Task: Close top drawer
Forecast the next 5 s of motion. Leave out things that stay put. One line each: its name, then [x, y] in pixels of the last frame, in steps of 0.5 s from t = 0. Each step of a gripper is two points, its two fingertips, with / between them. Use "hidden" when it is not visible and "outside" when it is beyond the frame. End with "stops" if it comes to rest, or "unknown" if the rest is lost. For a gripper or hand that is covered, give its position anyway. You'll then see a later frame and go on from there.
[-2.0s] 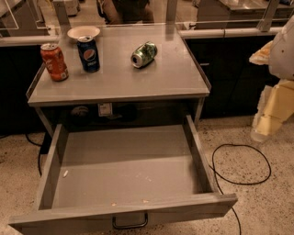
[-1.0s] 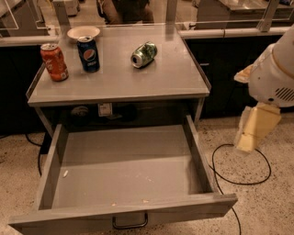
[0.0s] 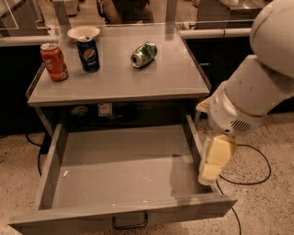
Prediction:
robot gripper with yellow fingers: [204, 183]/[197, 108] [194, 196]/[188, 118] [186, 211]/[183, 127] [181, 226]/[178, 140] [175, 233]/[171, 152] [173, 233]/[168, 156] [175, 233]/[170, 156] [171, 233]/[166, 160] [167, 233]/[162, 164] [164, 233]/[158, 167] [162, 233]/[156, 174]

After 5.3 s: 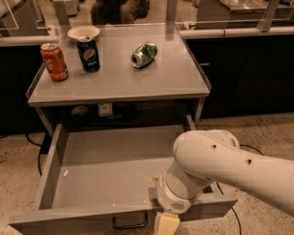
grey drawer with black handle: [126, 171] [126, 171] [126, 171] [126, 172] [125, 178] [125, 177] [125, 175] [125, 170] [125, 168] [125, 165] [125, 163]
robot gripper with yellow fingers: [160, 233]/[155, 179] [159, 233]/[153, 180] [156, 233]/[151, 187] [153, 232]/[149, 199] [153, 228]/[147, 209] [153, 227]/[147, 209] [151, 223]/[146, 205] [151, 215]/[146, 198] [150, 211]/[147, 194] [150, 206]/[146, 190] [150, 203]/[146, 187]

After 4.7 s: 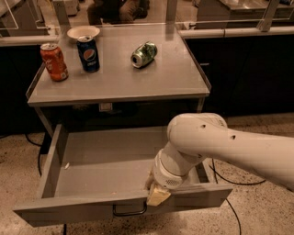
grey drawer with black handle: [125, 164] [125, 163] [125, 161] [125, 159] [126, 157] [126, 155] [125, 153] [125, 151] [125, 150] stops
robot gripper with yellow fingers: [150, 204]/[146, 188] [150, 202]/[146, 186] [149, 198]/[145, 183] [149, 196]/[145, 181] [150, 193]/[146, 178] [149, 189]/[145, 174] [148, 185]/[145, 171] [148, 183]/[144, 169] [147, 181]/[144, 166] [147, 178]/[144, 164] [147, 177]/[144, 163]

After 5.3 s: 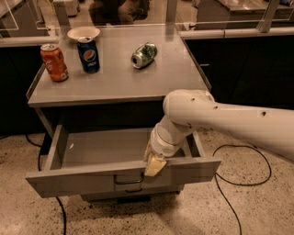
grey drawer with black handle: [125, 147] [126, 146] [125, 145] [125, 144] [125, 143] [126, 141] [126, 140] [125, 139] [125, 138] stops
robot gripper with yellow fingers: [147, 175]/[144, 162] [147, 174]/[145, 160] [147, 173]/[144, 159] [147, 171]/[144, 157] [146, 169]/[143, 155] [146, 166]/[144, 153] [147, 165]/[144, 151] [146, 163]/[143, 150] [146, 161]/[143, 147] [145, 158]/[142, 145] [145, 157]/[142, 144]

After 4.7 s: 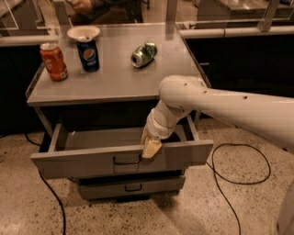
grey drawer with black handle: [124, 136] [125, 135] [125, 133] [125, 132] [125, 130] [125, 130] [125, 129] stops
robot gripper with yellow fingers: [145, 157]/[142, 145] [145, 155]/[142, 143] [145, 152]/[142, 139] [145, 150]/[142, 137] [145, 148]/[142, 135] [144, 147]/[142, 134] [144, 144]/[142, 132] [144, 143]/[141, 130] stops

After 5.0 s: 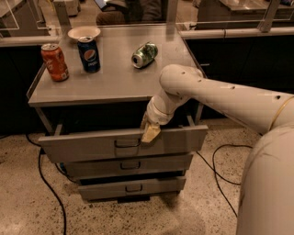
robot gripper with yellow fingers: [144, 141]/[141, 129] [144, 141]/[141, 129] [144, 141]/[141, 129] [144, 141]/[141, 129] [144, 141]/[141, 129] [143, 141]/[141, 128] [144, 141]/[141, 128] [144, 141]/[141, 128] [144, 140]/[141, 128] [145, 143]/[141, 122] [150, 152]/[142, 107]

